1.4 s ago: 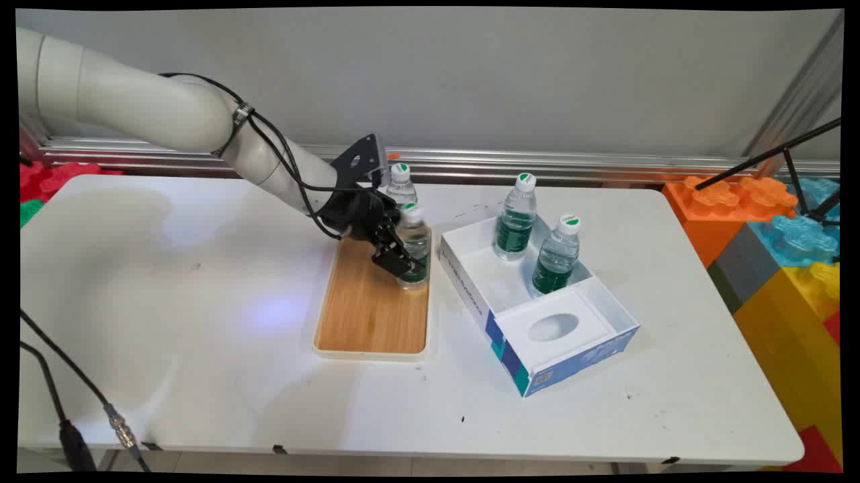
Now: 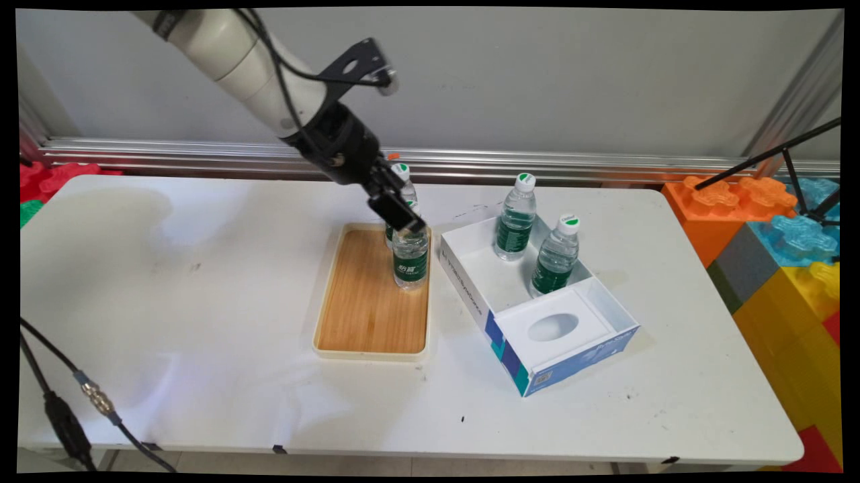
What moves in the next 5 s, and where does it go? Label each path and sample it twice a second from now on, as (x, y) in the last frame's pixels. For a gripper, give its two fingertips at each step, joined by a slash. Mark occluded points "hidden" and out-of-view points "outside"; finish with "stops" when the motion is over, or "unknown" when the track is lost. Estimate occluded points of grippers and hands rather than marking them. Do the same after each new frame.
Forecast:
water bottle with green label: (555, 258) (555, 258) (555, 258) (555, 258) (555, 258) (555, 258) (549, 256) (540, 224) (519, 171) (438, 135) (360, 174)
black robot gripper: (419, 228)/(410, 190) (488, 241)/(482, 215) (544, 255)/(535, 229) (580, 269)/(567, 238) (578, 272)/(566, 241) (582, 270)/(567, 243) (569, 261)/(561, 242) (563, 225)/(555, 209) (544, 167)/(537, 150) (465, 135)/(460, 116) (380, 176)/(377, 148)

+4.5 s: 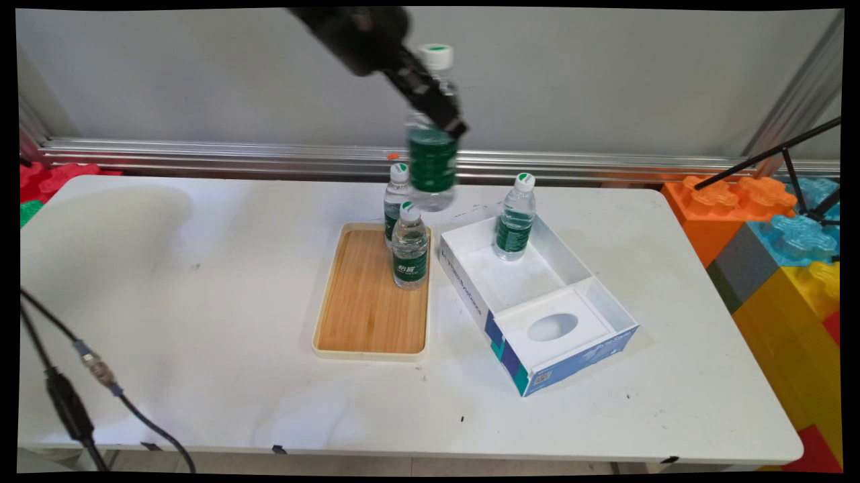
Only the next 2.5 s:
water bottle with green label: (433, 133) (355, 177) (357, 227) (375, 267) (389, 284) (394, 291)
black robot gripper: (460, 133)/(454, 114) (374, 179)/(371, 150) (374, 233)/(371, 203) (390, 276)/(386, 248) (404, 293)/(399, 265) (409, 302)/(405, 272)

